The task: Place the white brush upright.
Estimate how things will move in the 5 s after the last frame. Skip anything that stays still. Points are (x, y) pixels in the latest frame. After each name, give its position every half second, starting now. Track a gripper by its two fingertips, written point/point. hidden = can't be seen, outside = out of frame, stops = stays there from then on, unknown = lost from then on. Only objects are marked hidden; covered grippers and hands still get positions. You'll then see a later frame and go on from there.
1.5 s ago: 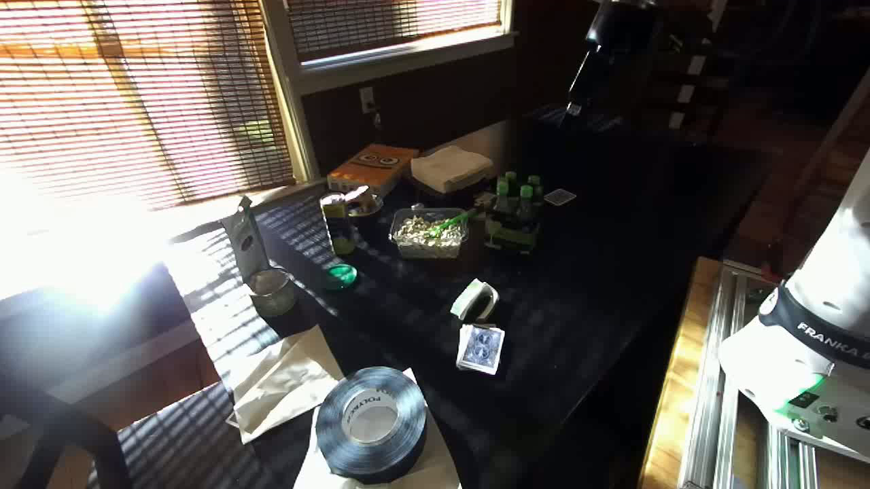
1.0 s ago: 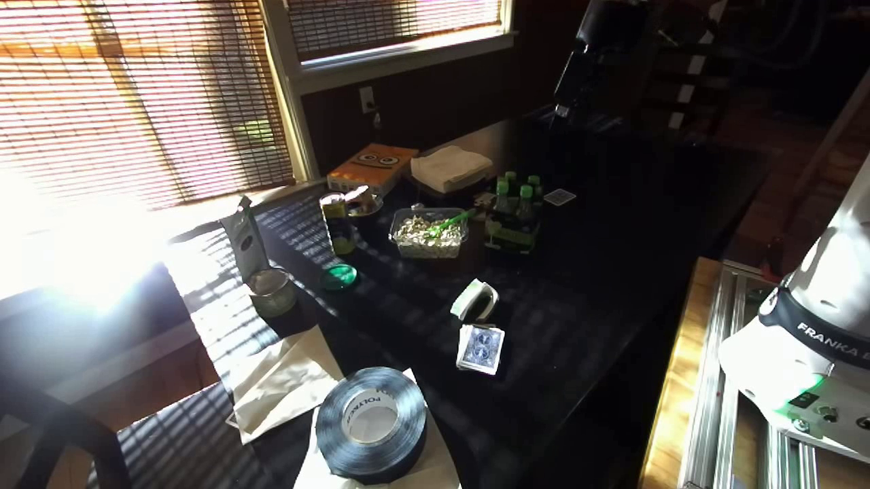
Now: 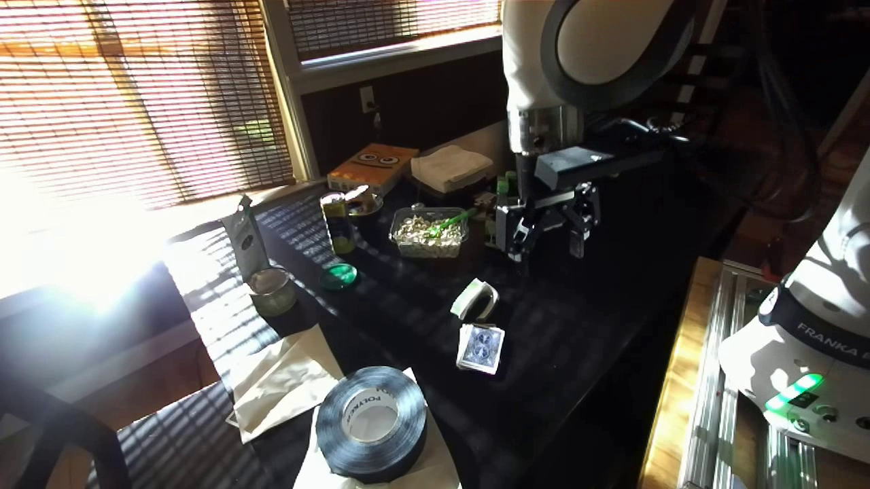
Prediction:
gripper: (573, 252)/(523, 269) (577, 265)/(523, 278) (560, 287)/(503, 285) (538, 307)/(491, 291) (533, 313)/(490, 294) (518, 311)/(477, 289) (525, 320)/(487, 299) (509, 316)/(486, 302) (502, 313)/(483, 299) (494, 315)/(484, 308) (500, 307)/(493, 302)

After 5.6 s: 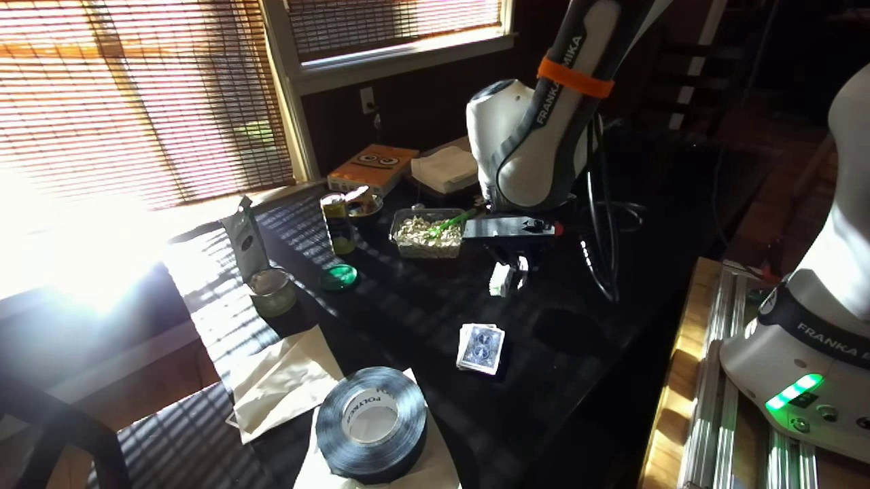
white scrub brush: (508, 277) (505, 283) (499, 284) (494, 282) (497, 278) (505, 273) (504, 278) (500, 285) (488, 290) (478, 295) (471, 297)
gripper: (530, 276)/(521, 276) (527, 267)/(518, 270) (514, 262)/(506, 266) (504, 254)/(497, 260) (488, 247)/(484, 255) (501, 246)/(498, 254) (510, 246)/(506, 253) (506, 259)/(502, 266) (492, 268)/(488, 275) (488, 272)/(484, 280) (487, 260)/(474, 284)

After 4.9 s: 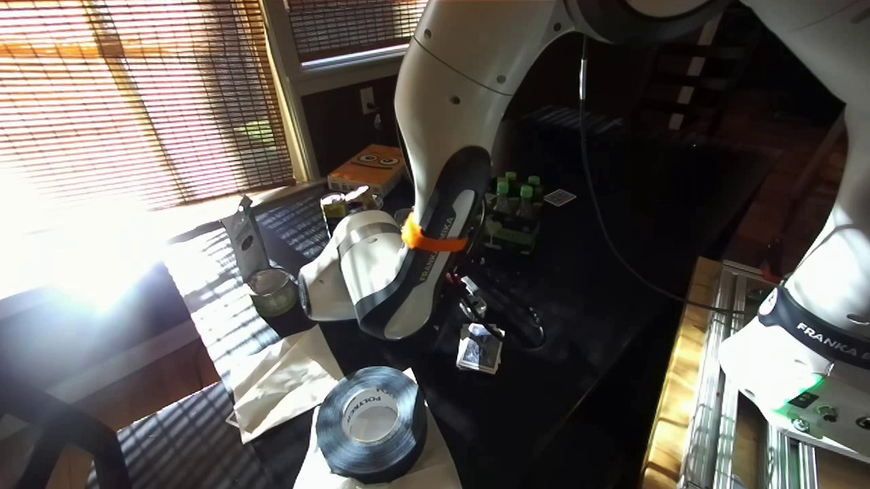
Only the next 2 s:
gripper: (488, 262)/(476, 285) (487, 253)/(468, 286) (487, 254)/(467, 287) (477, 249)/(455, 282) (467, 260)/(437, 289)

